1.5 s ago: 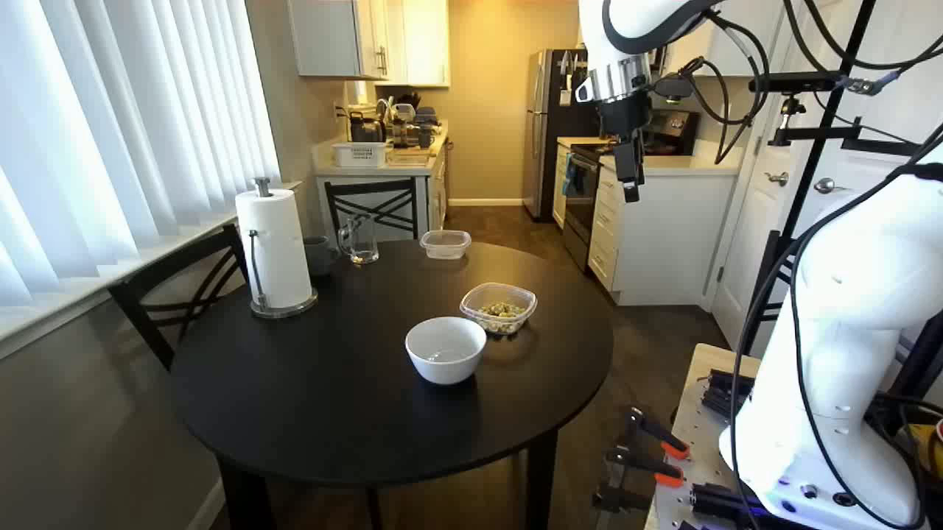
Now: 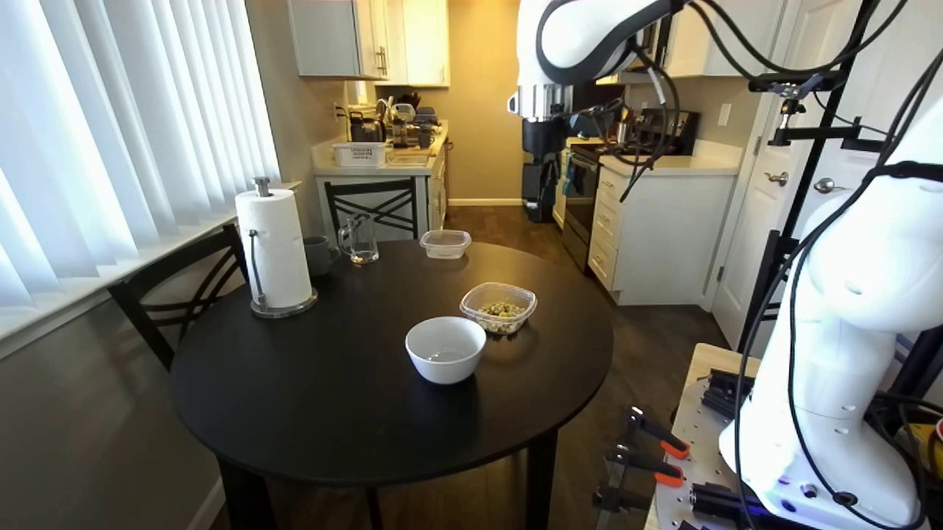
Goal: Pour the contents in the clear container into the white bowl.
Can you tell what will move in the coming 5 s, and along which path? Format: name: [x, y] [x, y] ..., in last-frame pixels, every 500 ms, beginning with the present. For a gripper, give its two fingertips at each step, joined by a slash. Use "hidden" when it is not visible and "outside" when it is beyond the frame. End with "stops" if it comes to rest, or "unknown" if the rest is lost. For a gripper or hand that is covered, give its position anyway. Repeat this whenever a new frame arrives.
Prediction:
clear container with food: [498, 308] [498, 308] [498, 308] [498, 308] [498, 308] [498, 308] [490, 302] [479, 294] [468, 283] [457, 269] [436, 284]
yellow and white food pieces: [500, 317] [500, 317] [500, 317] [500, 317] [500, 317] [500, 317] [491, 312] [478, 304] [466, 293] [456, 279] [437, 295]
gripper: [550, 205]/[536, 220] [540, 268]/[519, 280] [538, 265]/[517, 276] [509, 284]/[486, 297] [490, 295]/[466, 307] [485, 304]/[464, 315] [480, 314]/[470, 319] [467, 306]/[464, 307] [435, 270]/[433, 271] [428, 260]/[426, 261] [406, 275]/[403, 275]

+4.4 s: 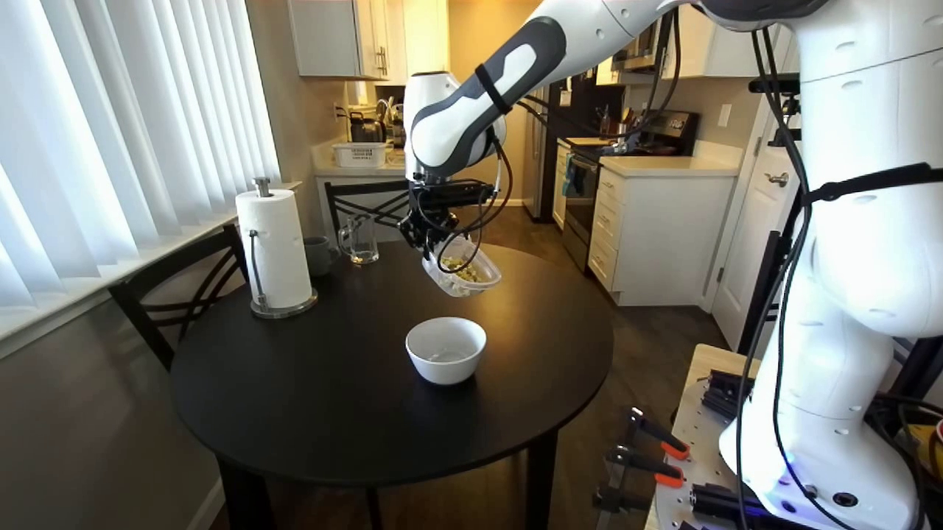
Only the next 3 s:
clear container with food: [461, 266] [440, 281] [432, 291] [445, 293] [456, 298] [454, 293] [448, 281]
yellow and white food pieces: [460, 275] [440, 292] [432, 305] [441, 311] [451, 321] [453, 331] [451, 336]
gripper: [429, 258]/[427, 259] [410, 274]/[407, 274] [401, 270]/[399, 270] [427, 267]/[426, 266] [446, 272]/[446, 270] [456, 268]/[456, 265] [448, 243]/[448, 241]

